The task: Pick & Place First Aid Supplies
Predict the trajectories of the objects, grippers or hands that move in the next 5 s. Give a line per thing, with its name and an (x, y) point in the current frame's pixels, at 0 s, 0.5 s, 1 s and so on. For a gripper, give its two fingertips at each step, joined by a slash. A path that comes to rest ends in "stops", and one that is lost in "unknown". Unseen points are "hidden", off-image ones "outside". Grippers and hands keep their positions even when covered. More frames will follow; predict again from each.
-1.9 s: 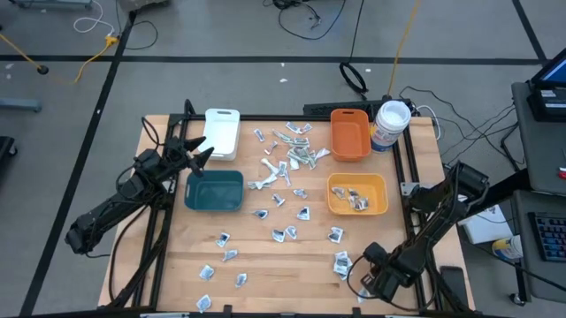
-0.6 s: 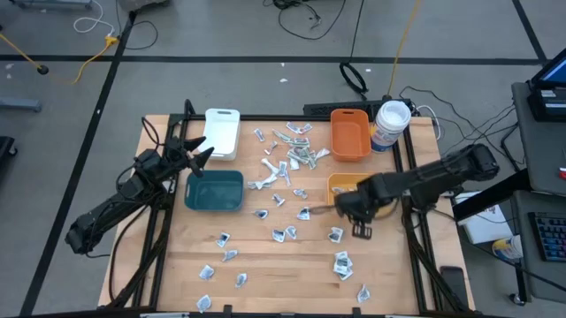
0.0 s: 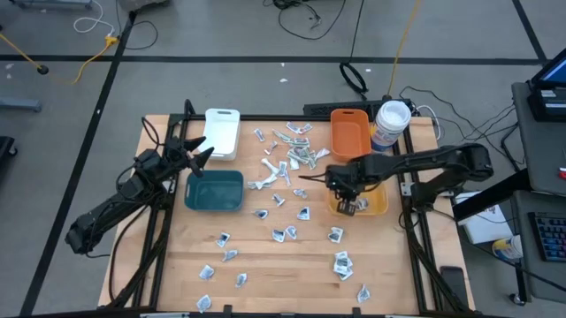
robot's right gripper: (341, 192)/(341, 192) (338, 194)/(338, 192) (344, 201)/(350, 192) (352, 214)/(360, 206) (364, 242)/(371, 234) (373, 265)/(381, 258) (368, 283)/(376, 275) (360, 300)/(368, 291) (355, 299)/(364, 291) (357, 295)/(363, 291) (361, 290)/(361, 290)

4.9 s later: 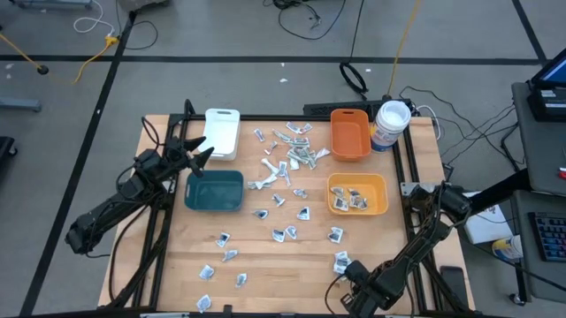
robot's right gripper: (361, 292)/(361, 291) (365, 277)/(365, 276) (357, 233)/(357, 233) (350, 199)/(350, 198) (348, 194)/(348, 194) (347, 196)/(353, 188) (344, 205)/(355, 199) (348, 223)/(362, 222) (337, 227)/(351, 225) (330, 229)/(343, 227) (325, 232)/(336, 231)

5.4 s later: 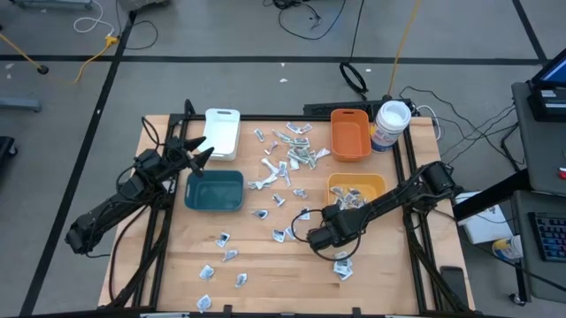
robot's right gripper: (332, 232)/(332, 232) (346, 227)/(346, 227) (361, 205)/(361, 204) (364, 194)/(365, 193) (365, 198)/(367, 194) (352, 194)/(359, 184) (345, 194)/(357, 194) (342, 225)/(355, 224) (332, 256)/(345, 253) (329, 271)/(340, 266) (332, 267)/(336, 265)

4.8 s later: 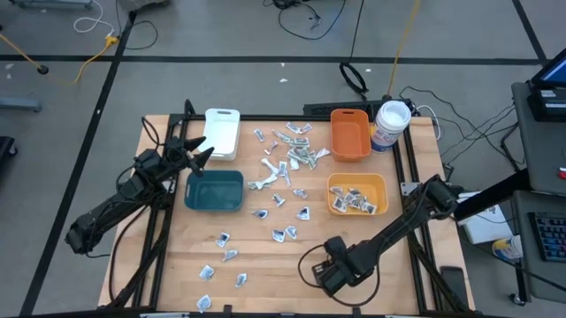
robot's right gripper: (329, 268)/(339, 265) (334, 266)/(334, 266) (336, 263)/(336, 263) (332, 266)/(336, 263) (331, 265)/(337, 261) (333, 262)/(334, 261) (331, 263)/(331, 263) (328, 259)/(328, 259) (335, 253)/(342, 248) (332, 256)/(337, 252) (334, 257)/(334, 256)

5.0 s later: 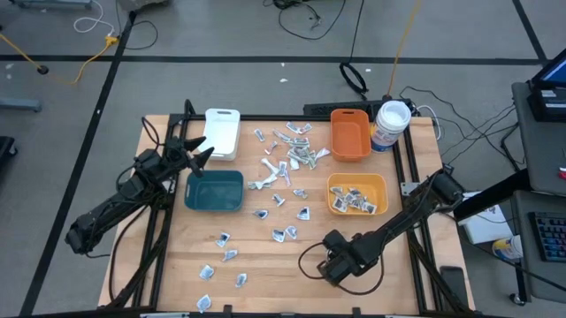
robot's right gripper: (334, 257)/(334, 256) (346, 243)/(346, 242) (356, 205)/(356, 205) (352, 195)/(352, 194) (345, 195)/(352, 191) (342, 208)/(348, 202) (343, 241)/(348, 234) (334, 256)/(340, 249) (333, 255)/(337, 249) (337, 249)/(338, 248) (348, 241)/(348, 240)

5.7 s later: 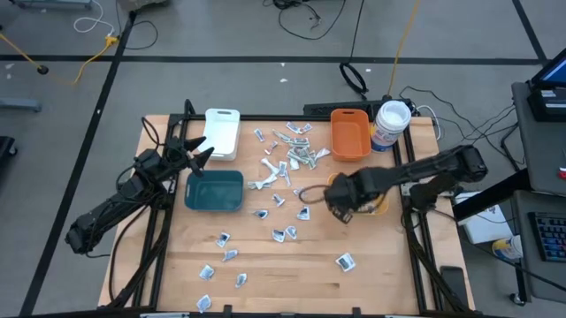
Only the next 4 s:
robot's right gripper: (352, 195)/(353, 194) (343, 183)/(343, 183) (344, 188)/(349, 184) (345, 199)/(353, 195) (343, 212)/(352, 208) (345, 236)/(353, 232) (339, 260)/(347, 255) (342, 266)/(348, 261) (349, 259)/(350, 258)

